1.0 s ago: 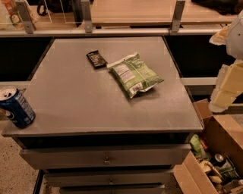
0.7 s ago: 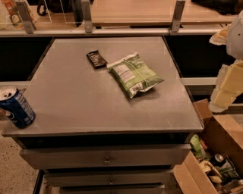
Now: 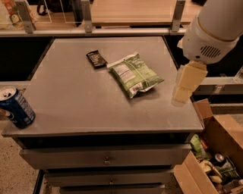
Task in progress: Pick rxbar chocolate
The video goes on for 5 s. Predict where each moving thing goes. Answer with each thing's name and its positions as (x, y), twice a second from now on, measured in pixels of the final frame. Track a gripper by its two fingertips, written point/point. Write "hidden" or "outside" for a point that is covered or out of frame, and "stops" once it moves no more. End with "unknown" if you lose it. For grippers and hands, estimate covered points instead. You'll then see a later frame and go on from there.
robot gripper: (177, 104)/(179, 45) (151, 99)/(160, 46) (148, 97)/(158, 46) (135, 88)/(146, 41) (124, 78)/(136, 36) (116, 72)/(130, 34) (109, 67)/(125, 33) (105, 66)/(122, 34) (101, 65)/(120, 36) (95, 60)/(115, 32) (89, 55)/(110, 29)

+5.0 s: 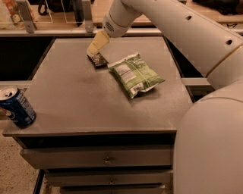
black rxbar chocolate bar: (97, 59) (97, 59) (97, 59) (97, 59) (97, 59) (97, 59) (97, 59) (97, 59) (99, 58) (98, 56) (97, 50)
robot gripper: (89, 55)/(110, 29) (83, 52)/(107, 29) (79, 52)/(106, 32) (79, 55)/(110, 38) (80, 58)/(113, 43) (81, 61)/(115, 49) (84, 65)/(114, 56) (88, 64)/(110, 58) (94, 62)/(104, 57) (94, 60)/(103, 55) (92, 54)/(101, 48)

